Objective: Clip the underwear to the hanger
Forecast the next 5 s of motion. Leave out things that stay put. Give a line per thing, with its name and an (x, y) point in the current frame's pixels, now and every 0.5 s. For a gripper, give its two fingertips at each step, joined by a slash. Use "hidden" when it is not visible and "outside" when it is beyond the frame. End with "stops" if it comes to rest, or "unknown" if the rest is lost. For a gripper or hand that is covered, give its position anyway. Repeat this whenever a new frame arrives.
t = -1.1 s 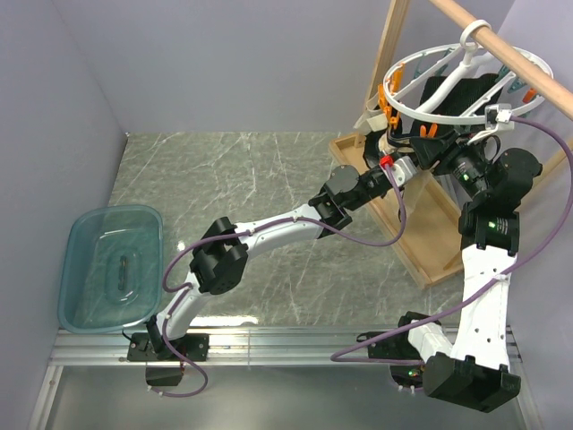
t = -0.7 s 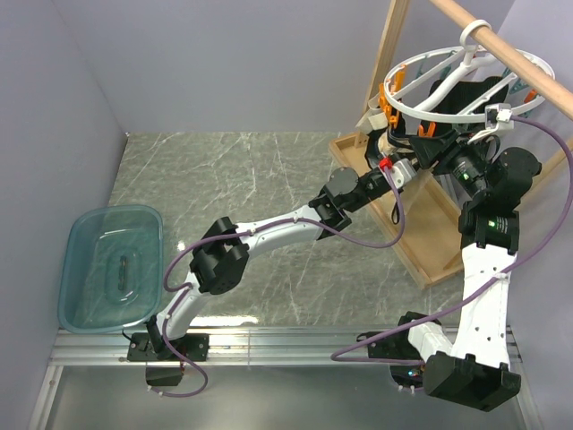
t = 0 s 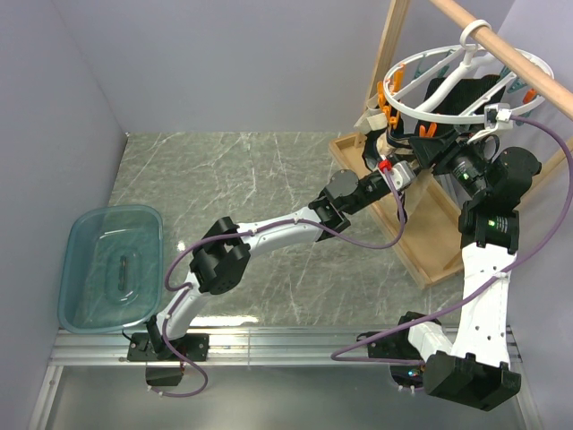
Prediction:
robot's right gripper: (411, 137)/(421, 137) (417, 133)/(430, 133) (422, 128)/(435, 130) (423, 122)/(439, 125) (418, 121)/(438, 122) (417, 124)/(435, 125) (423, 122)/(430, 123) stops

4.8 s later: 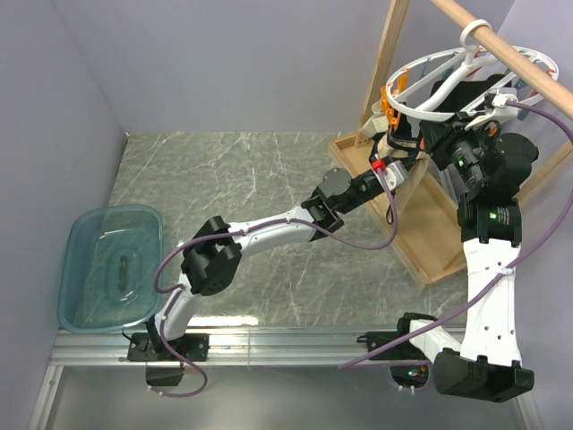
orange clothes clip: (424, 141) (424, 140) (424, 140) (424, 140) (424, 140) (424, 140) (424, 140) hidden hidden (432, 132) (432, 132)
robot's left gripper: (421, 157)/(421, 157) (424, 159)/(424, 159) (426, 162)/(426, 162) (427, 163)/(427, 163) (428, 161)/(428, 161) (430, 153)/(430, 153) (430, 152)/(430, 152) (429, 152)/(429, 152) (429, 150)/(429, 150) (415, 163)/(423, 181) (376, 172)/(393, 205)
robot's right gripper: (424, 120)/(431, 120) (424, 120)/(431, 120) (424, 119)/(431, 119) (424, 119)/(431, 119) (424, 120)/(430, 119) (424, 120)/(430, 120) (424, 120)/(430, 120) (422, 122)/(432, 121) (415, 123)/(441, 123) (416, 123)/(447, 123) (415, 147)/(450, 142)

